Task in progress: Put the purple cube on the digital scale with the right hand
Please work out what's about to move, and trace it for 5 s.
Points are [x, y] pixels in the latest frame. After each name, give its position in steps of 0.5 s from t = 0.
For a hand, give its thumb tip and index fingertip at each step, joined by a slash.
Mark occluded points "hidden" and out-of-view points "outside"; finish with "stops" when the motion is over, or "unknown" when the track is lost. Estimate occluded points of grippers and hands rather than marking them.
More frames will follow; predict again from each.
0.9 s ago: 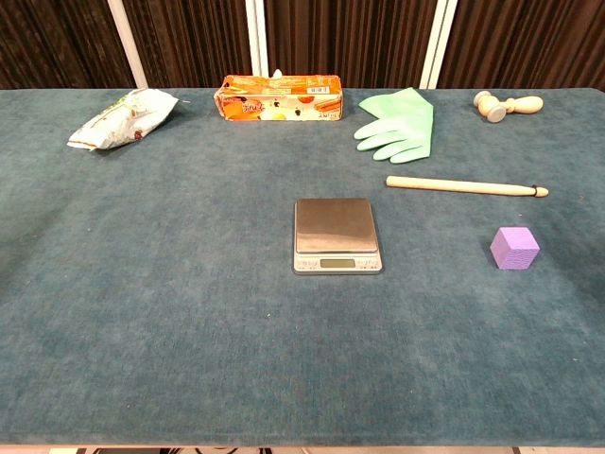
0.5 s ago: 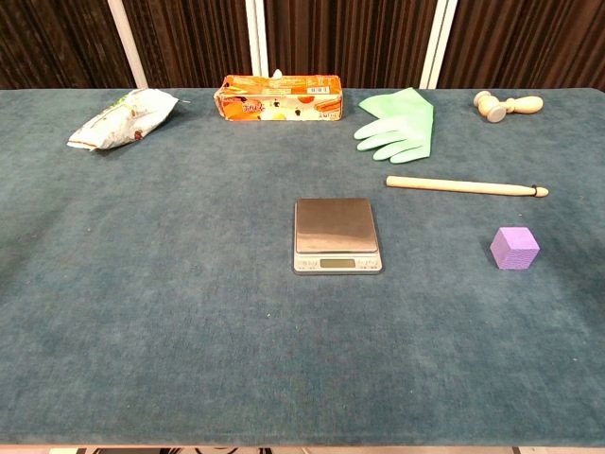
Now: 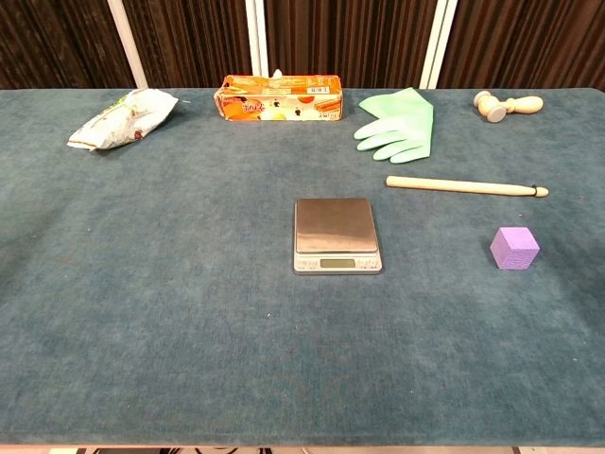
purple cube: [514, 248] [514, 248] [514, 248] [514, 248] [514, 247] [508, 241] [468, 219] [387, 188] [358, 202] [340, 210] [339, 210]
right robot hand: outside outside [572, 252]/[524, 176] [546, 257]/[513, 210] [535, 259]/[510, 224] [516, 248]/[499, 223] [476, 225]/[459, 200] [395, 192]/[377, 168] [373, 209]/[344, 178] [374, 206]/[339, 159] [397, 187]/[360, 122]

